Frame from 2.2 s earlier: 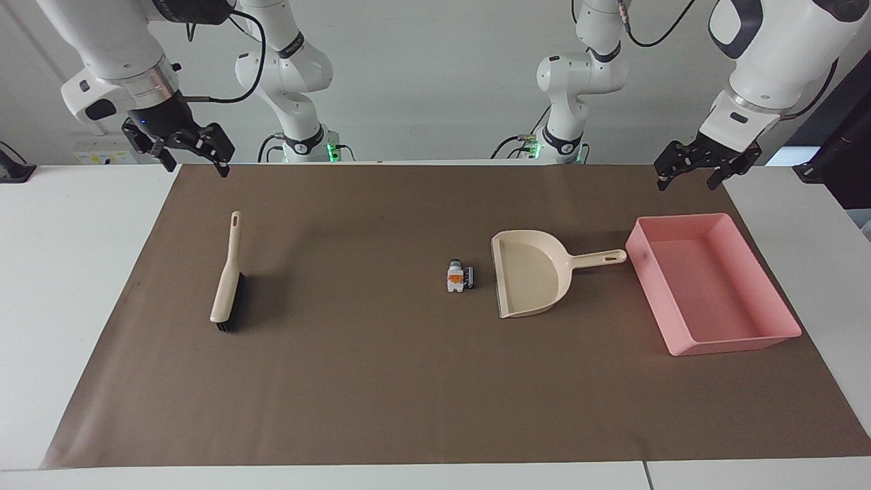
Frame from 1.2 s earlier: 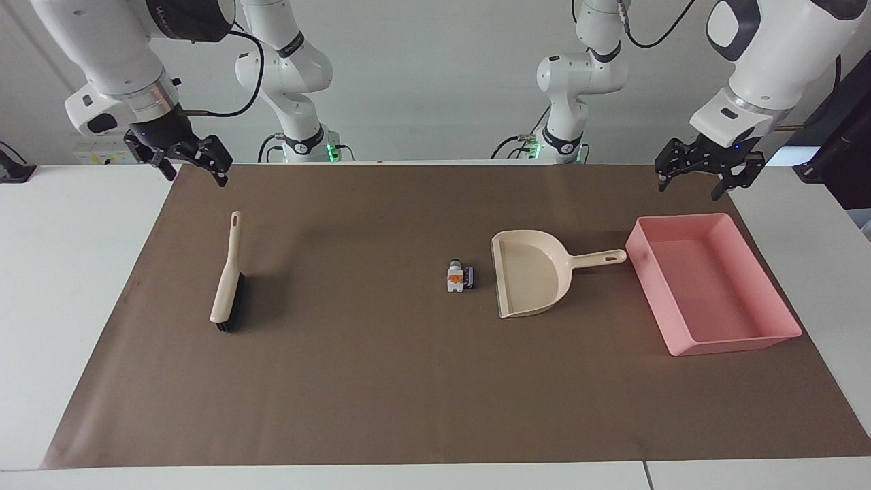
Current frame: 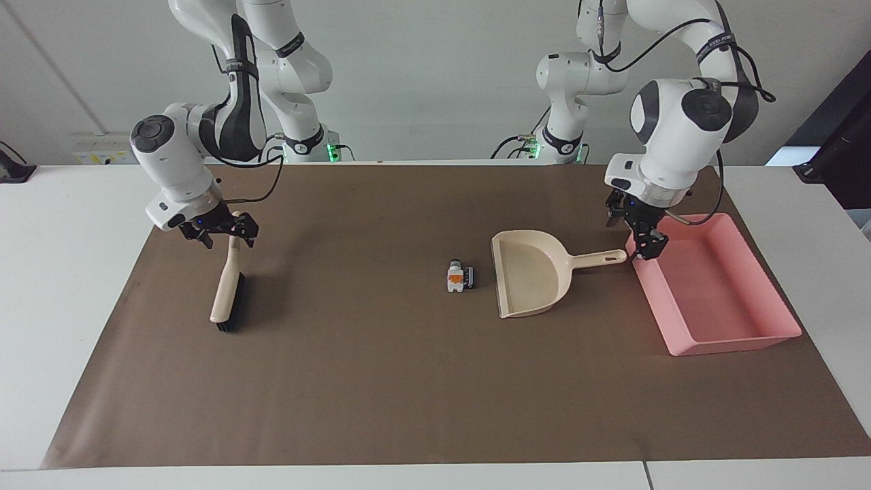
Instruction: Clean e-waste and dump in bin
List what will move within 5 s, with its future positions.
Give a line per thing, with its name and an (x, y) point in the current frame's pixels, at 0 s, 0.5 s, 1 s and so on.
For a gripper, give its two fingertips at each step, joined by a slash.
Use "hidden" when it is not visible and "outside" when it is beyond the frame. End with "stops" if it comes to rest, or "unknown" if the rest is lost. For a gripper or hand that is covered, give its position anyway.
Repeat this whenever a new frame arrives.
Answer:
beige hand brush with black bristles: (229, 280) (229, 280) (230, 280) (240, 279) (288, 272) (371, 263) (424, 262) (451, 261) (494, 251) (510, 248) (493, 230)
grey electronic part with orange and green markings: (455, 276) (455, 276) (455, 276) (455, 276) (455, 276) (455, 276) (455, 276) (465, 274) (506, 266) (525, 263) (526, 264)
small black electronic part: (470, 278) (470, 278) (470, 278) (470, 278) (470, 278) (470, 278) (470, 278) (479, 278) (528, 275) (542, 274) (547, 277)
robot's left gripper: (615, 226)/(637, 257) (591, 242)/(605, 272) (583, 249)/(596, 278) (582, 250)/(595, 278) (580, 258)/(586, 272) (583, 260)/(587, 270) (584, 255)/(587, 266) (577, 262)/(579, 273) (577, 262)/(579, 273) (581, 264)/(582, 275) (581, 268)/(583, 279)
robot's right gripper: (211, 246)/(250, 245) (215, 248)/(251, 246) (226, 249)/(246, 248) (236, 246)/(246, 246) (280, 241)/(291, 241) (364, 228)/(375, 228) (421, 233)/(431, 234) (439, 231)/(448, 231) (490, 219)/(499, 217) (499, 219)/(508, 217) (487, 200)/(496, 198)

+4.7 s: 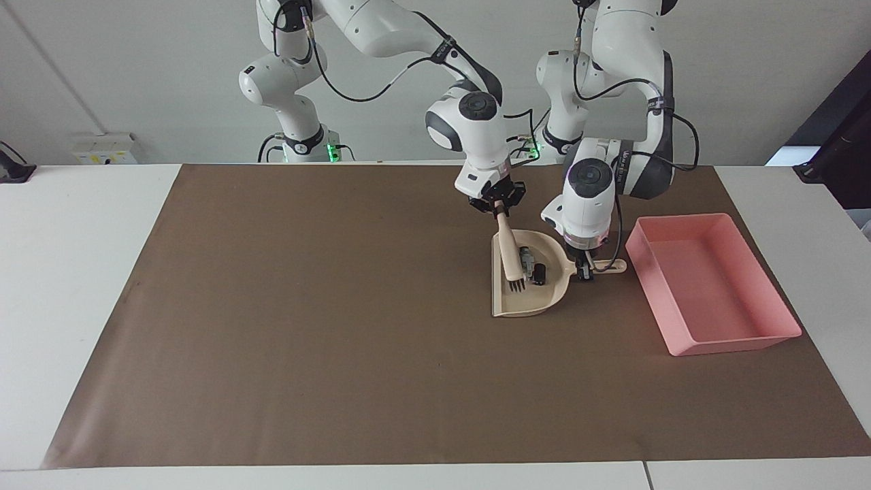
beige hand brush with black bristles: (510, 248) (482, 219) (356, 248) (249, 271) (216, 282) (222, 282) (226, 280) stops
beige dustpan: (538, 272) (538, 275) (583, 260) (651, 247) (736, 247) (759, 260) (756, 257) (761, 254) (761, 239) (703, 234) (593, 251)
grey electronic part with orange and green markings: (527, 263) (525, 265) (570, 250) (638, 239) (720, 239) (736, 253) hidden hidden hidden hidden hidden
small black electronic part: (539, 274) (551, 279) (599, 264) (669, 252) (753, 249) (755, 261) hidden (652, 248) stops
robot's left gripper: (582, 266)/(584, 277) (582, 268)/(584, 279) (615, 246)/(618, 258) (705, 236)/(712, 247) (803, 228)/(811, 240) (823, 236)/(830, 249) (817, 234)/(822, 247) (817, 209)/(826, 223) (829, 189)/(839, 203) (761, 198)/(770, 210) (639, 231)/(643, 243)
robot's right gripper: (497, 217)/(507, 215) (466, 186)/(476, 185) (353, 202)/(365, 202) (237, 233)/(248, 233) (220, 246)/(230, 246) (227, 247)/(237, 247) (229, 245)/(239, 245) (221, 245)/(246, 244) (202, 239)/(245, 238) (186, 199)/(235, 202) (156, 157)/(205, 166)

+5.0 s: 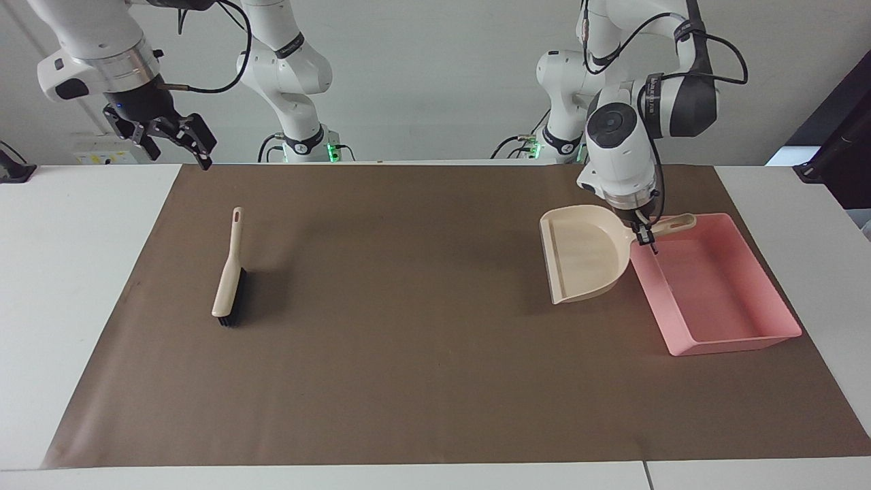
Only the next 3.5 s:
beige dustpan: (595, 250) (557, 268) (551, 272) stops
robot's left gripper: (644, 229)/(649, 241) (603, 253)/(606, 264) (592, 262)/(594, 274) (592, 251)/(600, 272) (595, 226)/(627, 248) (619, 230)/(659, 237) (670, 204)/(715, 204) (684, 173)/(730, 171)

